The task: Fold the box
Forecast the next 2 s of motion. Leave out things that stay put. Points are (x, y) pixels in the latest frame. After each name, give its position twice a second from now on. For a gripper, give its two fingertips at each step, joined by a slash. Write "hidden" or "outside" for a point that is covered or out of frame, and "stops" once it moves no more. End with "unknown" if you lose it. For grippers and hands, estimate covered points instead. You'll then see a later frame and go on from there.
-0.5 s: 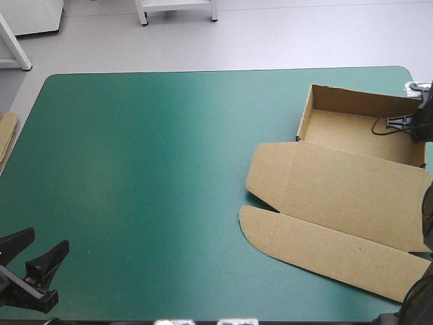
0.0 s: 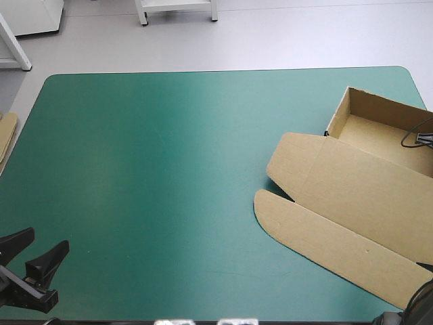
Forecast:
left gripper: (32, 231)/(66, 243) (23, 222)/(60, 232) (1, 212)/(35, 221) (7, 217)/(45, 223) (46, 231)/(76, 237)
right gripper: (432, 156)/(432, 156) (426, 150)/(432, 141) (406, 121)/(409, 99) (311, 156)/(332, 146) (322, 234)/(339, 221)

